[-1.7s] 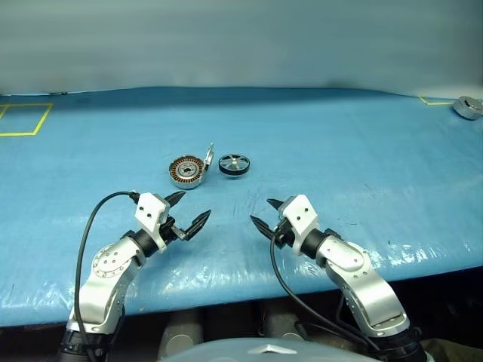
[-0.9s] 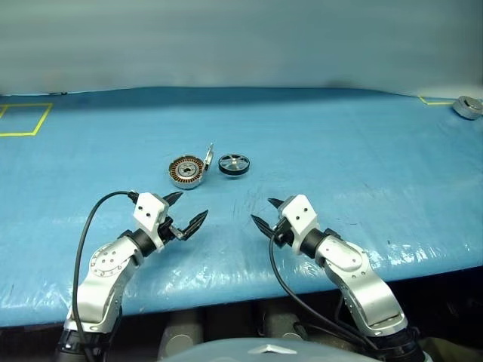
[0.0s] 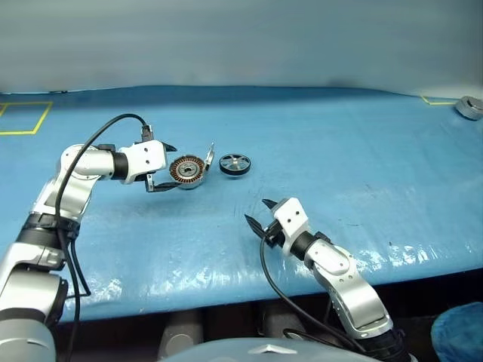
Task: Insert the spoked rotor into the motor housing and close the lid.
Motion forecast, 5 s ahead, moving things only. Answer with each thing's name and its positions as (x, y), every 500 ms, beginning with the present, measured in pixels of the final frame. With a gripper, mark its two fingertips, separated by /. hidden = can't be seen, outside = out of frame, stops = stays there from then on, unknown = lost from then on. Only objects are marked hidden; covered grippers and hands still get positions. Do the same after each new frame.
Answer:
motor housing with copper coils: (187, 172) (187, 172) (187, 172) (187, 172) (187, 172) (187, 172) (187, 172) (186, 171) (187, 172) (192, 188) (198, 197)
left gripper: (177, 150)/(182, 183) (184, 156)/(180, 190) (189, 161)/(179, 195) (191, 160)/(182, 194) (189, 157)/(181, 192) (191, 160)/(183, 194) (193, 161)/(184, 195) (191, 162)/(183, 190) (190, 162)/(186, 188) (190, 178)/(199, 203) (190, 188)/(211, 209)
right gripper: (244, 214)/(262, 199) (251, 220)/(270, 207) (256, 226)/(277, 213) (258, 227)/(278, 214) (258, 227)/(277, 214) (259, 231)/(279, 218) (261, 233)/(280, 221) (261, 231)/(281, 219) (258, 229)/(278, 217) (251, 228)/(271, 215) (248, 228)/(267, 215)

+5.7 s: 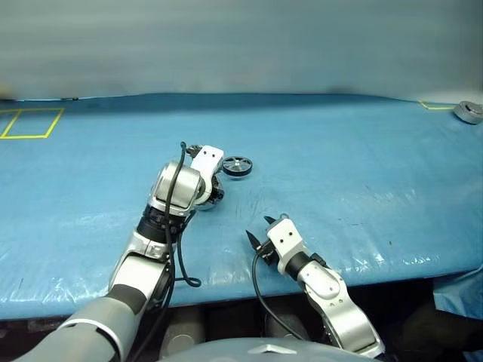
small metal washer: (282, 216) (282, 216) (283, 216) (285, 217) (285, 217) (285, 218) (255, 204) (217, 189) (201, 184) stops
left gripper: (189, 189)/(221, 198) (201, 186)/(227, 199) (209, 186)/(230, 204) (216, 202)/(234, 229) (220, 208)/(235, 235) (216, 205)/(232, 232) (205, 201)/(222, 227) (188, 192)/(210, 215) (181, 192)/(204, 214) (181, 196)/(204, 218) (182, 199)/(204, 221)
right gripper: (246, 230)/(264, 216) (247, 224)/(266, 213) (253, 215)/(273, 204) (267, 208)/(286, 194) (275, 219)/(294, 210) (278, 219)/(288, 213) (250, 205)/(258, 199) (214, 191)/(221, 185) (197, 187)/(205, 181) stops

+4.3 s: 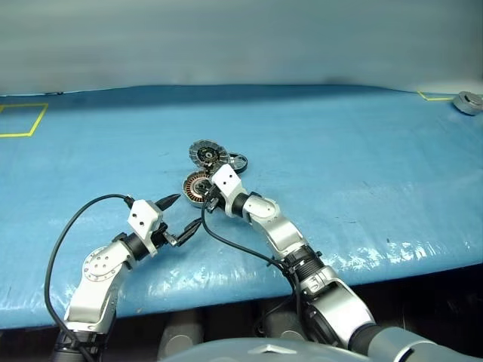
left gripper: (181, 195)/(204, 217) (182, 198)/(204, 220) (182, 200)/(204, 223) (183, 203)/(205, 225) (184, 204)/(206, 226) (186, 205)/(208, 227) (188, 205)/(210, 226) (190, 204)/(212, 226) (191, 203)/(213, 225) stops
right gripper: (196, 188)/(204, 182) (195, 189)/(205, 181) (194, 189)/(206, 180) (192, 189)/(207, 178) (193, 189)/(204, 180) (194, 188)/(200, 182) (199, 185)/(203, 182) (204, 176)/(207, 174) (223, 160)/(227, 157) (241, 153)/(254, 146) (227, 157)/(246, 146)

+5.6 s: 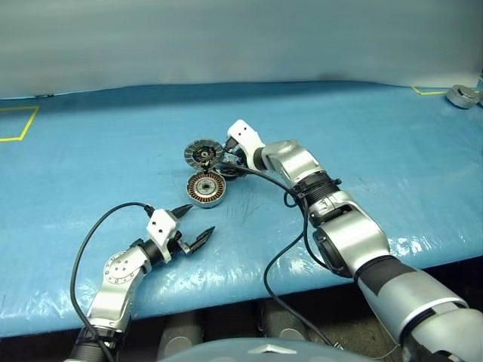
spoked rotor: (230, 167) (235, 169) (234, 170) (233, 172) (232, 177) (231, 183) (218, 179) (213, 181) (212, 183) (207, 186) (206, 187)
left gripper: (193, 204)/(215, 226) (196, 206)/(217, 229) (196, 204)/(217, 225) (196, 202)/(218, 223) (195, 201)/(219, 222) (194, 201)/(220, 220) (185, 200)/(212, 219) (182, 199)/(209, 218) (185, 199)/(211, 218) stops
right gripper: (226, 167)/(242, 156) (230, 170)/(241, 161) (231, 172)/(238, 165) (232, 173)/(238, 167) (231, 179)/(237, 174) (230, 188)/(235, 182) (216, 185)/(221, 179) (212, 185)/(217, 180) (211, 188)/(217, 183) (210, 192)/(217, 183) (207, 187)/(211, 183)

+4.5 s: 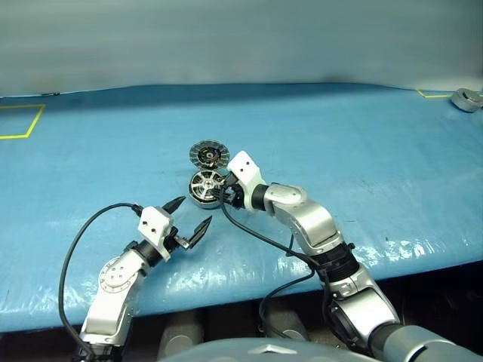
left gripper: (186, 196)/(212, 215) (187, 196)/(213, 215) (188, 196)/(214, 216) (189, 198)/(216, 218) (192, 199)/(219, 219) (208, 190)/(232, 215) (205, 179)/(227, 204) (182, 169)/(207, 190) (159, 159)/(186, 176) (176, 139)/(187, 146) (211, 125)/(214, 127)
right gripper: (210, 192)/(217, 183) (207, 187)/(211, 183) (205, 185)/(208, 183) (203, 191)/(206, 188) (200, 193)/(203, 190) (209, 183)/(212, 180) (221, 172)/(223, 170) (229, 166)/(231, 164) (237, 159)/(239, 157) (227, 206)/(229, 203) (230, 217)/(232, 215)

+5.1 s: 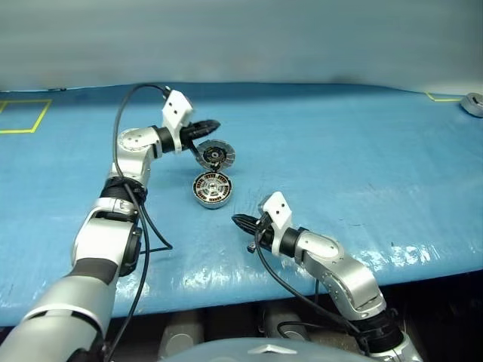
motor housing with copper coils: (212, 190) (211, 191) (212, 191) (214, 191) (212, 190) (211, 190) (208, 190) (203, 191) (201, 192) (207, 192) (212, 195)
round silver motor lid: (215, 155) (214, 167) (214, 177) (214, 186) (212, 184) (211, 184) (209, 185) (203, 186) (201, 188) (207, 188) (212, 190)
left gripper: (218, 122)/(220, 124) (233, 159)/(235, 162) (228, 181)/(230, 184) (223, 204)/(225, 207) (210, 190)/(212, 193) (200, 212)/(202, 215) (201, 217)/(203, 220) (204, 218)/(206, 220) (199, 225)/(201, 227) (182, 191)/(184, 193) (192, 187)/(194, 189)
right gripper: (232, 218)/(233, 216) (241, 224)/(244, 222) (241, 220)/(243, 218) (240, 216)/(242, 213) (236, 191)/(245, 186) (209, 187)/(228, 172) (201, 190)/(222, 173) (194, 191)/(215, 175) (190, 191)/(211, 176) (197, 193)/(217, 177) (202, 195)/(223, 179)

